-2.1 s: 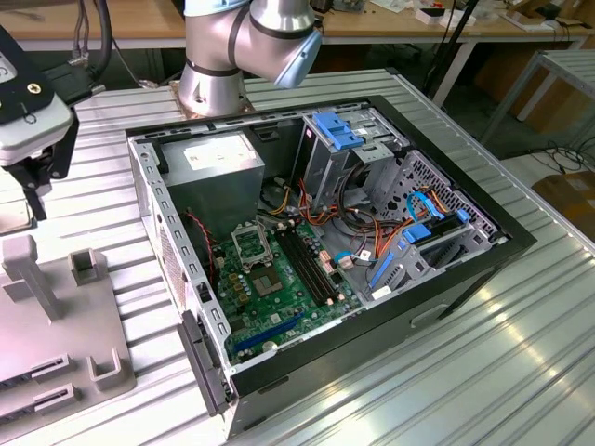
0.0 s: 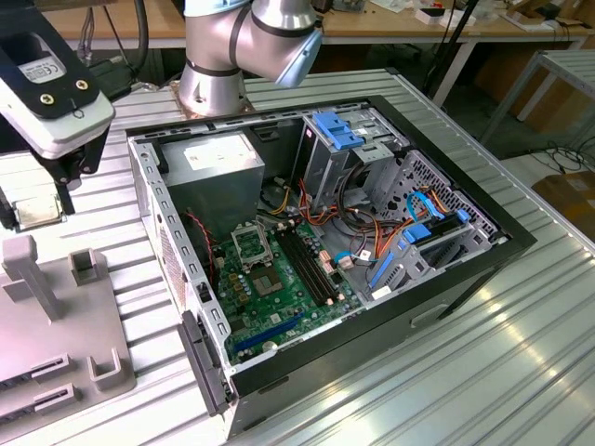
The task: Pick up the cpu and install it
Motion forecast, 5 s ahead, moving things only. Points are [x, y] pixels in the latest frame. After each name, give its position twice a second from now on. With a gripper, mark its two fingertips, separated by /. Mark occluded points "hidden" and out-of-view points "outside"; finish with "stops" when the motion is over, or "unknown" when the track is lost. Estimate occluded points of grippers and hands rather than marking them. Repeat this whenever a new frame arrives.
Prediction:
silver square CPU chip: [39, 212] [46, 210] [51, 209] [59, 207] [67, 206] [75, 204] [83, 203] [91, 202] [98, 200] [105, 199] [112, 197]
gripper: [66, 207]/[15, 218] [73, 206]/[23, 217] [79, 205]/[30, 216] [86, 203]/[38, 214] [92, 202]/[45, 213] [99, 201]/[52, 211] [107, 199]/[60, 209] [113, 198]/[67, 208] [120, 197]/[75, 207] [127, 195]/[83, 205] [134, 194]/[91, 203]

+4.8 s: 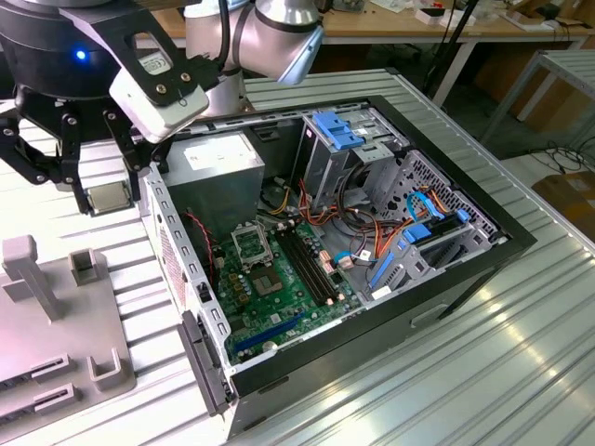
silver square CPU chip: [110, 198] [116, 197] [123, 195] [129, 194] [137, 193] [145, 191] [152, 190] [158, 189] [164, 188] stops
gripper: [131, 195]/[87, 204] [138, 193]/[95, 203] [143, 192]/[101, 201] [149, 191]/[107, 200] [158, 189]/[117, 198] [164, 188]/[123, 197] [171, 187]/[131, 196] [177, 186]/[138, 194] [183, 185]/[144, 193] [185, 185]/[146, 193] [187, 185]/[149, 193]

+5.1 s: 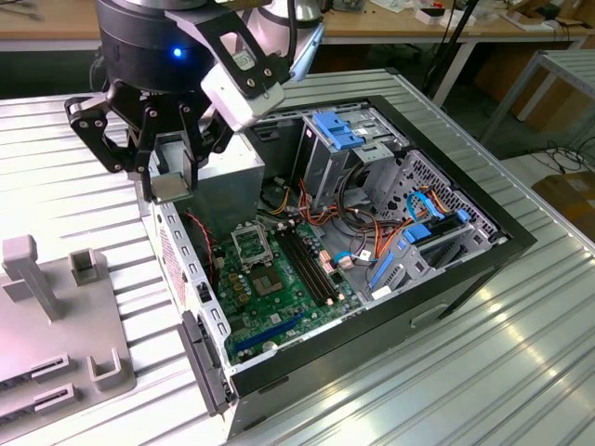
silver square CPU chip: [169, 188] [175, 187] [188, 184] [200, 182] [213, 179] [221, 180] [230, 180] [239, 180] [248, 180] stops
gripper: [188, 185]/[149, 193] [192, 184]/[155, 193] [206, 182]/[169, 190] [217, 179]/[182, 187] [230, 177]/[195, 185] [234, 179]/[200, 186] [245, 178]/[212, 186] [256, 178]/[224, 185] [261, 178]/[230, 186] stops

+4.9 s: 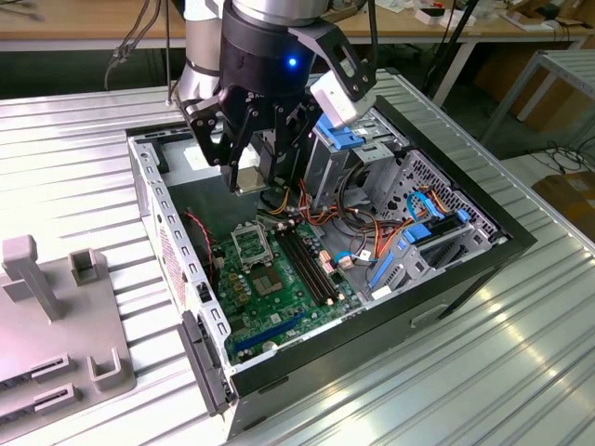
silver square CPU chip: [250, 180] [251, 182] [251, 184] [253, 187] [258, 191] [264, 196] [270, 201] [272, 204] [272, 209] [271, 213] [271, 216]
gripper: [263, 178]/[231, 186] [263, 180]/[232, 188] [266, 182]/[235, 189] [265, 184]/[235, 192] [267, 192]/[236, 200] [276, 199]/[248, 207] [281, 200]/[253, 208] [282, 202]/[255, 210] [282, 206]/[254, 214] [281, 211]/[254, 219] [281, 214]/[254, 222]

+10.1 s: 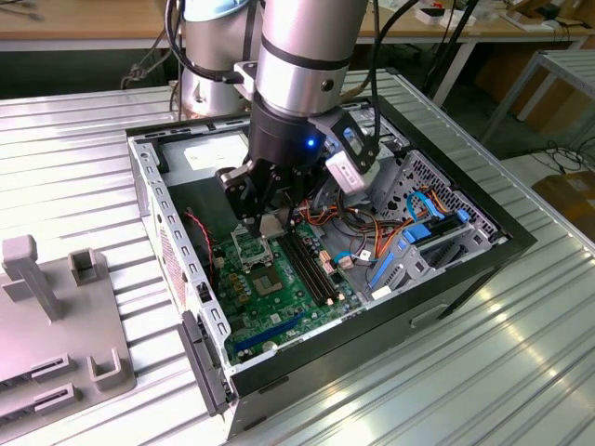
silver square CPU chip: [271, 226] [272, 235] [274, 242] [275, 247] [275, 252] [274, 258] [274, 263] [273, 268] [272, 273] [272, 278] [271, 281]
gripper: [281, 224]/[254, 232] [281, 233]/[255, 241] [284, 239]/[258, 248] [285, 244]/[259, 252] [284, 248]/[259, 256] [284, 255]/[260, 263] [286, 264]/[261, 272] [284, 268]/[260, 277] [282, 273]/[259, 281] stops

